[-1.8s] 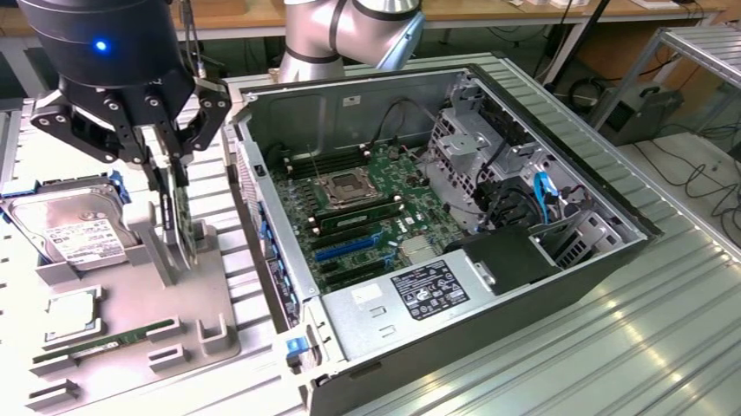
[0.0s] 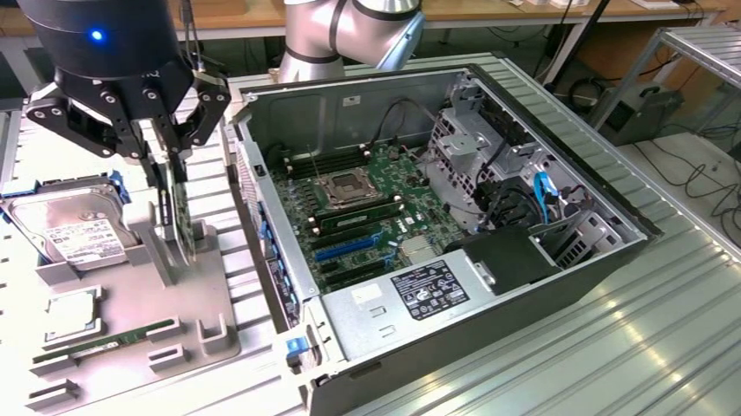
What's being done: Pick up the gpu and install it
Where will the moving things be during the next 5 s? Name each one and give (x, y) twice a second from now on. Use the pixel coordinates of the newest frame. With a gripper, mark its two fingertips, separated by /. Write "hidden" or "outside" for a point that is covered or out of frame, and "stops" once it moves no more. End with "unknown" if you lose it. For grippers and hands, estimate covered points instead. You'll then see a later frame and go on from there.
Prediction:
graphics card: (174, 201) (173, 198) (171, 192) (169, 185) (168, 182) (166, 178) (167, 175) (171, 174) (177, 174) (182, 173) (186, 172)
gripper: (179, 173)/(159, 176) (179, 171)/(159, 174) (178, 168)/(157, 171) (172, 150)/(151, 153) (170, 144)/(148, 147) (171, 144)/(149, 147) (175, 143)/(153, 146) (180, 142)/(159, 145) (185, 142)/(163, 144) (189, 141)/(168, 144) (195, 140)/(173, 143)

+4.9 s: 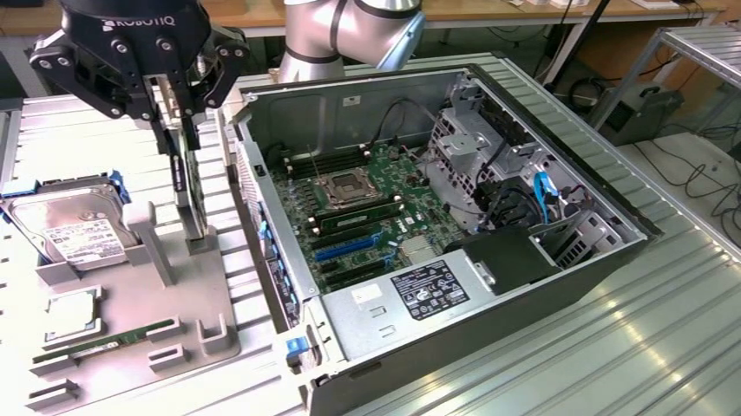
graphics card: (185, 172) (190, 171) (194, 171) (198, 170) (203, 168) (207, 167) (213, 167) (218, 166) (222, 165) (225, 164) (230, 164)
gripper: (194, 140)/(173, 143) (198, 140)/(176, 142) (201, 139)/(181, 142) (206, 138)/(185, 141) (210, 138)/(189, 140) (214, 137)/(194, 140) (219, 136)/(199, 139) (224, 136)/(204, 138) (228, 135)/(208, 137) (232, 134)/(212, 137) (236, 134)/(216, 136)

